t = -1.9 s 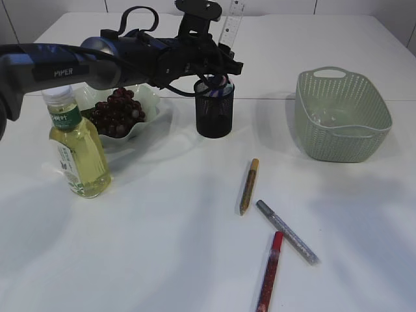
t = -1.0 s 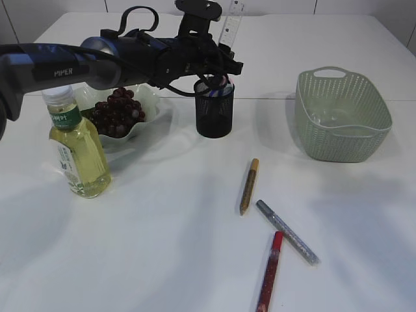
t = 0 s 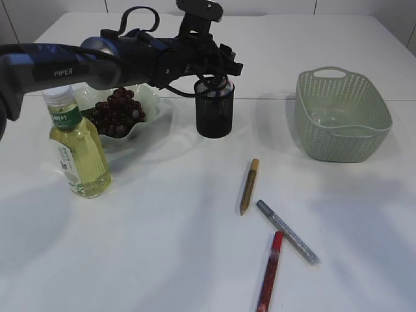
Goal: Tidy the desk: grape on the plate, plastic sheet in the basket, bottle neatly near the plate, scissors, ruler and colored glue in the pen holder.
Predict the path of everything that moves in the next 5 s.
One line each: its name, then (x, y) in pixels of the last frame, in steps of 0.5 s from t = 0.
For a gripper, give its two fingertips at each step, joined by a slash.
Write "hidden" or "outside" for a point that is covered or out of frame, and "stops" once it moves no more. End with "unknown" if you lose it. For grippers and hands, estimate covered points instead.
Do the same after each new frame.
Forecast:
robot's left gripper: (218, 52)/(233, 57) (209, 47)/(224, 52) (177, 43)/(195, 47) (127, 41)/(150, 43) (117, 14)/(145, 13) (85, 48)/(117, 46) (92, 71)/(125, 71) (95, 74)/(127, 73) stops
robot's right gripper: outside outside outside outside (410, 116)/outside (369, 149)/(406, 137) (338, 185)/(371, 174) (299, 202)/(328, 190) (296, 211)/(324, 198) (281, 215)/(307, 203) (266, 213)/(291, 201)

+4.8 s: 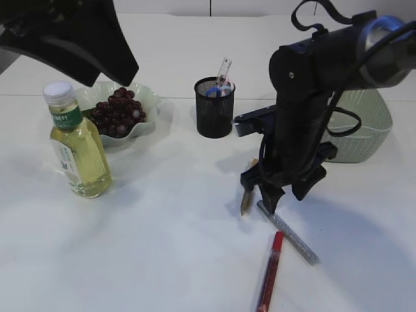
robot's left gripper: (98, 75)/(129, 74) (95, 73)/(125, 73) (90, 72)/(120, 72) stops
robot's right gripper: (269, 208)/(295, 197) (265, 218)/(288, 205) (264, 221)/(282, 211) (260, 215)/(278, 206) (261, 217)/(279, 208) (261, 221)/(279, 211) (261, 221)/(279, 211) (262, 222)/(280, 212) (264, 223)/(281, 214) (264, 227)/(282, 217) (268, 224)/(277, 219)

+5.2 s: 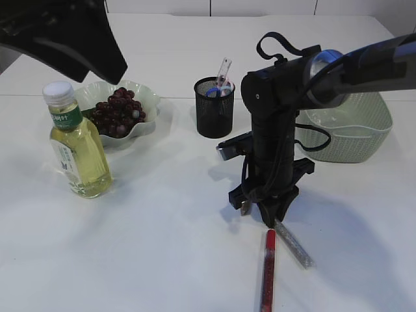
silver glitter glue pen: (284, 233) (284, 233) (282, 230) (282, 215) (282, 180) (258, 112) (220, 45) (206, 31) (208, 42) (210, 55) (212, 62)
robot's left gripper: (88, 71)/(117, 72) (88, 71)/(117, 72) (89, 71)/(116, 72) (89, 71)/(116, 72) (89, 71)/(116, 72) (87, 70)/(115, 72) (72, 63)/(99, 67) (69, 61)/(96, 66) stops
robot's right gripper: (268, 223)/(276, 219) (269, 223)/(276, 220) (267, 219)/(274, 216) (266, 206)/(273, 203) (272, 166)/(279, 163) (250, 106)/(257, 104) (213, 19)/(221, 18) (198, 10)/(205, 8) (204, 30)/(210, 28) (210, 38)/(217, 37) (211, 38)/(217, 36)

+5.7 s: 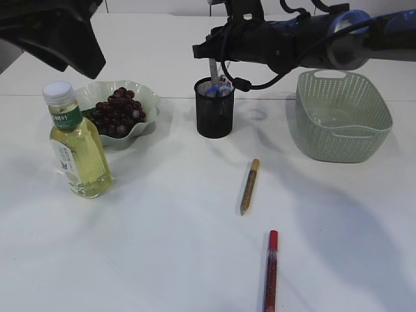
silver glitter glue pen: (214, 72) (212, 85) (210, 98) stops
robot's left gripper: (69, 60)/(95, 66) (69, 60)/(95, 66) (68, 59)/(94, 65) (74, 63)/(100, 68) (75, 63)/(101, 68) (23, 13)/(50, 10) outside/(20, 42) outside/(14, 40) outside/(15, 40) outside/(15, 40) outside/(18, 42)
robot's right gripper: (210, 43)/(220, 40) (212, 48)/(226, 44) (231, 68)/(246, 67) (242, 96)/(259, 96) (231, 94)/(257, 100) (246, 98)/(272, 101) (248, 131)/(273, 136) (240, 172)/(263, 175) (246, 171)/(269, 173) (241, 172)/(265, 175) (237, 183)/(260, 187)

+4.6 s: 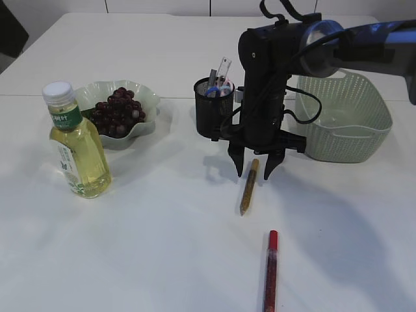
gold glitter glue pen: (249, 187) (249, 187) (249, 187) (249, 187) (249, 187) (244, 181) (236, 158) (236, 138) (222, 85) (216, 60) (213, 42)
robot's left gripper: outside/(15, 40) outside/(19, 43) outside/(20, 44) outside/(25, 47) outside/(25, 47) outside/(25, 48) outside/(26, 48) (3, 47)/(30, 50) (3, 47)/(30, 50) (1, 45)/(28, 49) outside/(24, 47)
robot's right gripper: (241, 172)/(265, 175) (237, 185)/(260, 188) (237, 189)/(259, 192) (241, 190)/(255, 192) (242, 191)/(254, 193) (242, 189)/(249, 190) (232, 164)/(238, 163) (234, 147)/(241, 145) (224, 100)/(230, 98) (204, 26)/(210, 25) (212, 42)/(218, 41)

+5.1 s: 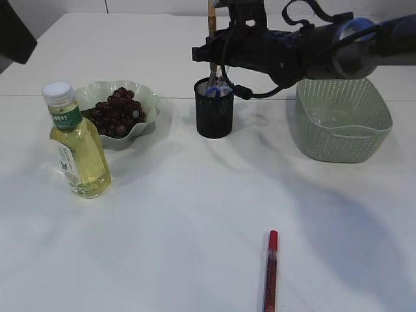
gold glitter glue pen: (213, 39) (212, 44) (213, 50) (212, 65) (209, 90) (207, 103) stops
robot's right gripper: (211, 45)/(216, 44) (210, 50)/(215, 49) (211, 55)/(217, 54) (212, 60)/(219, 58) (209, 61)/(222, 58) (221, 47)/(235, 45) (258, 65)/(276, 65) (275, 97)/(295, 97) (273, 97)/(305, 97) (281, 195)/(317, 195) (277, 237)/(314, 241)

